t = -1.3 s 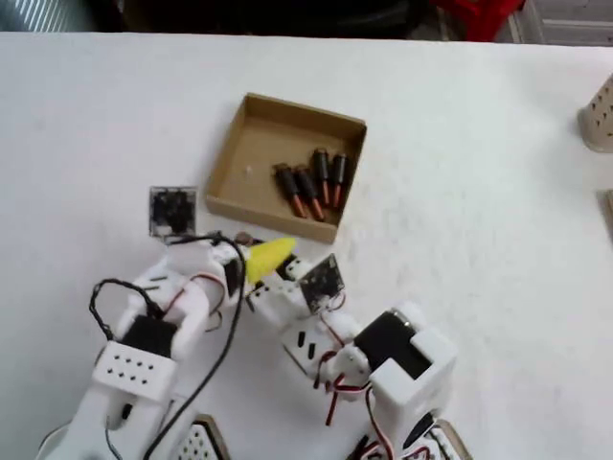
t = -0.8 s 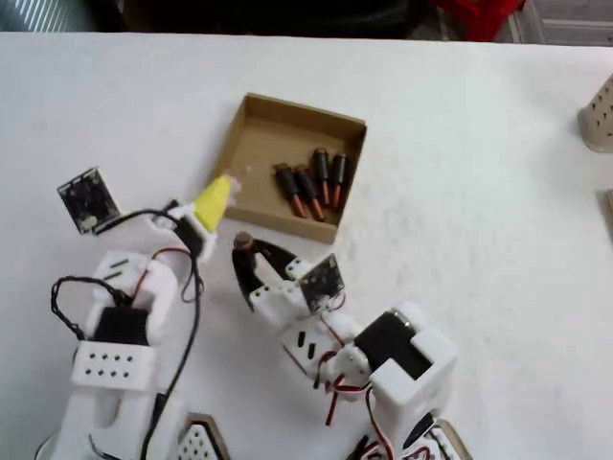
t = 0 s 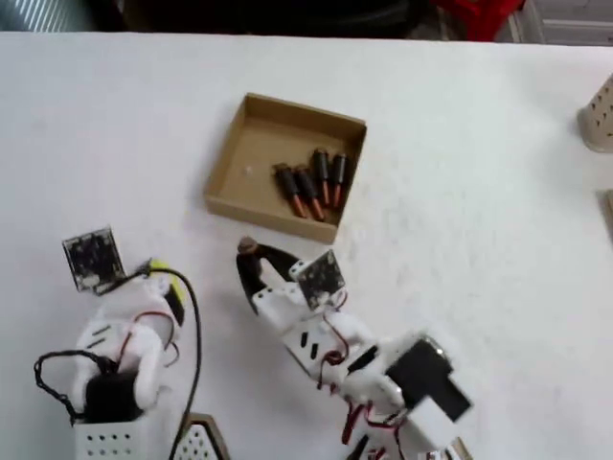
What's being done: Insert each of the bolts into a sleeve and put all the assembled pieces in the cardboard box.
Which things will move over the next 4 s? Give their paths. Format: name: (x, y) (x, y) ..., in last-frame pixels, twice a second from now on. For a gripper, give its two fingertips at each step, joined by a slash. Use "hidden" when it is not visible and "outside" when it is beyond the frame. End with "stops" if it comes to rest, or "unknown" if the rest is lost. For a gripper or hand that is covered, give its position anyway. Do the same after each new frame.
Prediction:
bolt in black and orange sleeve: (249, 254) (263, 229) (283, 182) hidden hidden (316, 178) (314, 177) stops
bolt in black and orange sleeve: (289, 189) (289, 189) (289, 189) hidden hidden (266, 197) stops
bolt in black and orange sleeve: (308, 191) (308, 191) hidden hidden hidden (286, 197) stops
bolt in black and orange sleeve: (322, 174) (322, 174) hidden hidden hidden (293, 182) stops
left gripper: (156, 259)/(147, 264) (184, 290)/(170, 291) (186, 297)/(170, 297) stops
right gripper: (239, 254)/(256, 244) (256, 231)/(272, 222) (275, 180)/(290, 172) (276, 144)/(291, 139) (294, 152)/(313, 147) (312, 160)/(335, 156) (342, 195)/(363, 191) (375, 235)/(393, 233) (395, 260)/(411, 258)

